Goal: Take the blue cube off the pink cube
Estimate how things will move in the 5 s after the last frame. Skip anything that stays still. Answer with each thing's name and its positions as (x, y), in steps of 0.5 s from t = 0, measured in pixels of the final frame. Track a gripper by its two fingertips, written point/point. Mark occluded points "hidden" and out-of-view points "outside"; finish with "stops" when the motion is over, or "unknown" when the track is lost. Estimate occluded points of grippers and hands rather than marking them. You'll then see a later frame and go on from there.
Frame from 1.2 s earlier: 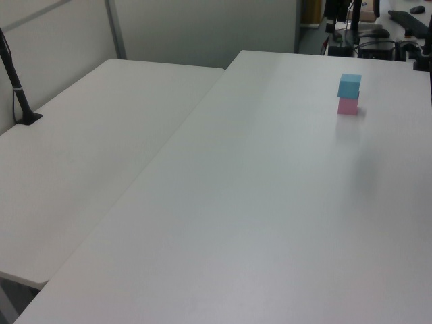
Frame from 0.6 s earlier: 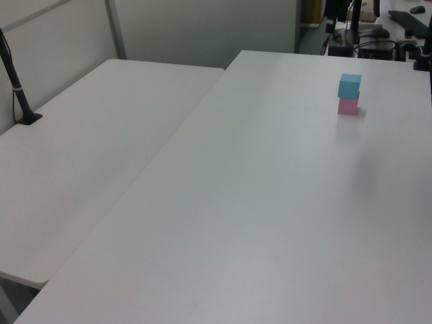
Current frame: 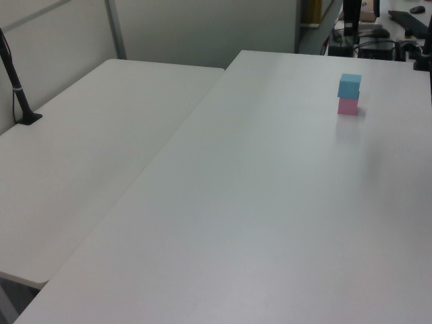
blue cube: (350, 86) (350, 86) (350, 86) (350, 87) (344, 88) (319, 100) (298, 117) (292, 104) (288, 110) stops
gripper: (349, 25)/(347, 36) (362, 35)/(359, 47) (360, 60)/(355, 73) (354, 76)/(349, 89) (357, 80)/(353, 87) (325, 93)/(319, 101) (300, 116)/(293, 124) (298, 100)/(292, 107) (293, 105)/(287, 114) (294, 92)/(285, 105) (312, 53)/(300, 64)

